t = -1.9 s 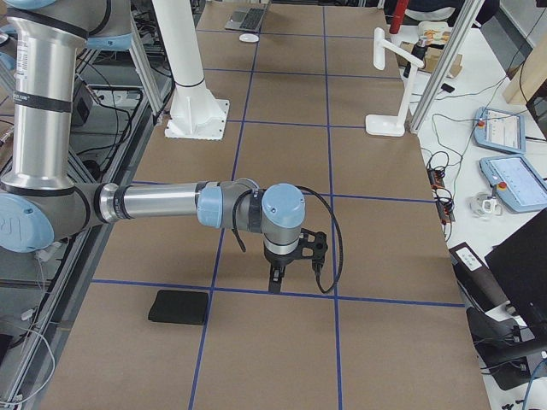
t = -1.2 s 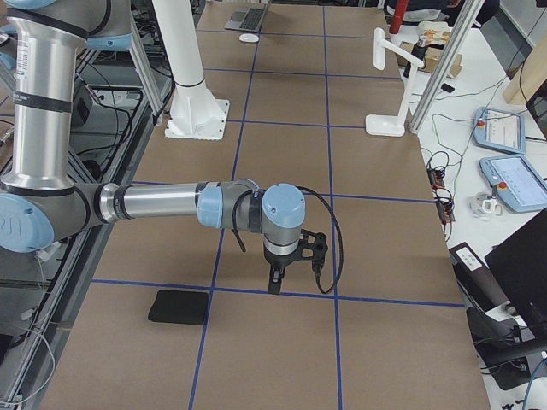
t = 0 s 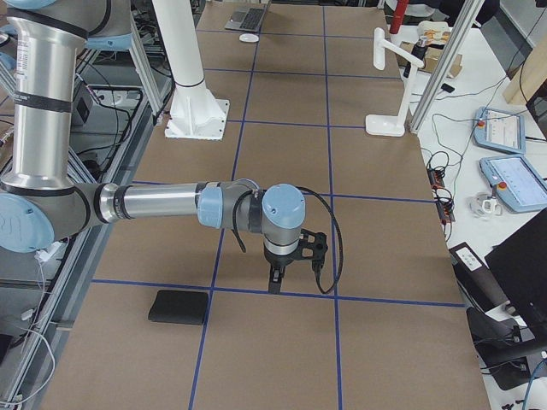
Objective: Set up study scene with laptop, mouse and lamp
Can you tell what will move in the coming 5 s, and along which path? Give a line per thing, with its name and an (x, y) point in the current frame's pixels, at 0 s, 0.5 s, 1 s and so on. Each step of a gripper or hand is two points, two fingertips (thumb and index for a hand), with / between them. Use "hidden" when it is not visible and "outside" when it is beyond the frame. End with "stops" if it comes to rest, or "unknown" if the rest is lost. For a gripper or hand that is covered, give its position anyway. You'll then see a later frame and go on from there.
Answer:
robot's right gripper: (281, 257)/(276, 288) (284, 255)/(280, 285) (288, 247)/(285, 277) (287, 245)/(283, 276) (286, 241)/(282, 271) (287, 239)/(283, 269) (286, 240)/(282, 270) (286, 239)/(282, 270) (287, 237)/(282, 268) stops

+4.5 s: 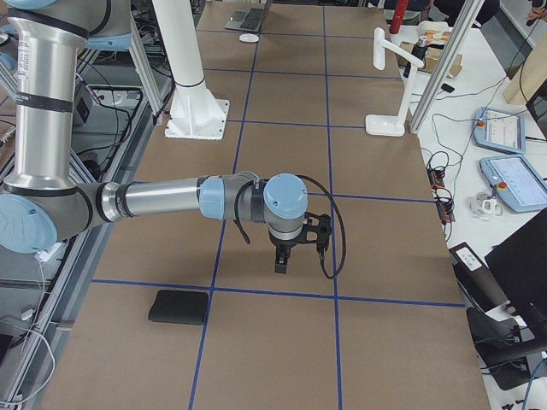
grey open laptop: (251, 16) (258, 16) (264, 16) (270, 15) (277, 13) (284, 11) (292, 19) (298, 28) (297, 41) (296, 55) (297, 69)
robot's left gripper: outside outside outside outside outside outside outside outside (316, 5)/(317, 5) (313, 16)/(314, 17) (316, 26)/(317, 26)

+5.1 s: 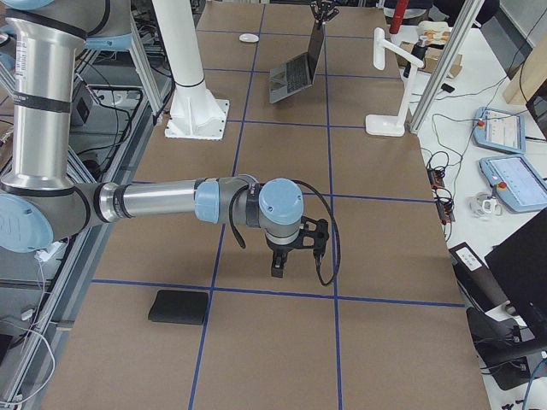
grey open laptop: (299, 71) (297, 77) (296, 82) (299, 86) (303, 90) (306, 93) (308, 96) stops
robot's left gripper: (317, 28)/(318, 28) (317, 37)/(318, 37) (314, 41)/(316, 42) (318, 49)/(319, 49) (322, 52)/(323, 52) (328, 60)/(329, 60) (332, 64)/(333, 64) (332, 67)/(333, 67) (330, 70)/(331, 70) (327, 69)/(335, 71) (323, 64)/(341, 68)

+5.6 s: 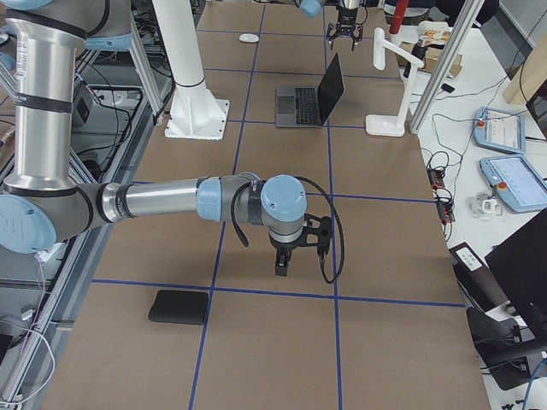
white chair: hidden hidden hidden hidden (9, 380) (24, 339) (37, 306) (49, 276) (62, 247) (65, 230) (72, 212)
robot's left gripper: (331, 48)/(350, 50) (323, 33)/(341, 35) (316, 27)/(330, 32) (314, 24)/(324, 30) (315, 21)/(323, 28) (315, 21)/(319, 28) (315, 20)/(318, 28) (316, 19)/(318, 26) stops
robot's right gripper: (289, 236)/(284, 268) (291, 234)/(287, 265) (296, 221)/(291, 251) (275, 225)/(274, 254) (244, 240)/(245, 270) (233, 246)/(237, 274) (223, 252)/(227, 281) (214, 266)/(223, 292) (212, 277)/(223, 302) (209, 280)/(221, 305) (204, 285)/(215, 310)

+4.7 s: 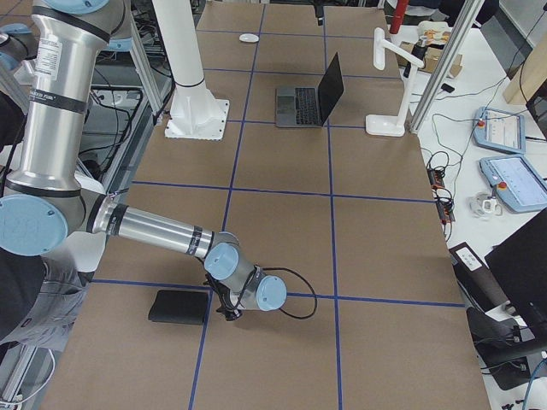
white chair: (67, 224) (74, 207) (83, 192) (92, 178) (90, 184) (90, 187) (91, 188) (99, 174) (107, 159) (116, 144) (118, 139)
green-handled reacher tool: hidden (13, 371) (16, 359) (19, 345) (22, 323) (25, 313) (26, 313) (25, 315) (25, 316) (24, 318) (22, 324)
robot's right gripper: (207, 283)/(219, 307) (202, 286)/(214, 311) (199, 288)/(210, 313) (199, 288)/(209, 313) (198, 287)/(208, 313) (196, 289)/(205, 315) (200, 288)/(209, 314) (202, 287)/(212, 313) (199, 289)/(208, 315) (196, 290)/(204, 316) (195, 295)/(200, 310)

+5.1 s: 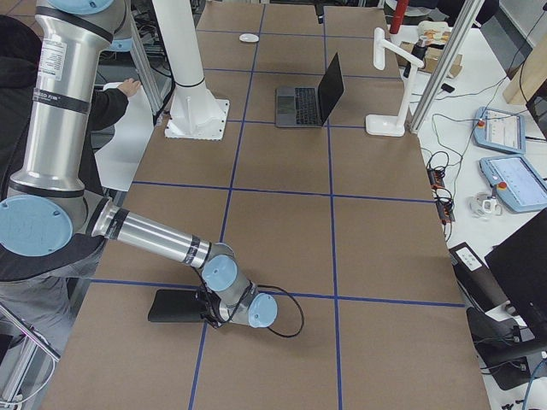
black mouse pad: (178, 306) (177, 305) (192, 286) (209, 265) (229, 242) (253, 216) (270, 186) (279, 172) (285, 167) (291, 163) (296, 159)
green-handled reacher tool: (22, 325) (22, 326) (18, 342) (13, 359) (16, 353) (28, 317) hidden (97, 173) (93, 183) (87, 201) (74, 236)
hand on the left: outside outside outside outside outside outside outside (94, 155)/(103, 168) (92, 165)/(100, 180) (88, 182)/(96, 199) (102, 180)/(103, 191)
hand on the right: (125, 82)/(134, 79) (108, 169)/(110, 177) outside outside outside outside (103, 180)/(105, 190) (103, 199)/(104, 208) (100, 211)/(102, 220) (96, 211)/(98, 220) (85, 237)/(87, 247)
robot's right gripper: (195, 297)/(199, 308) (196, 302)/(196, 302) (205, 279)/(205, 280) (218, 247)/(218, 248) (237, 223)/(237, 223) (261, 195)/(261, 196) (280, 168)/(280, 168) (284, 154)/(284, 154) (292, 151)/(292, 151) (297, 146)/(297, 146) (303, 139)/(303, 139)

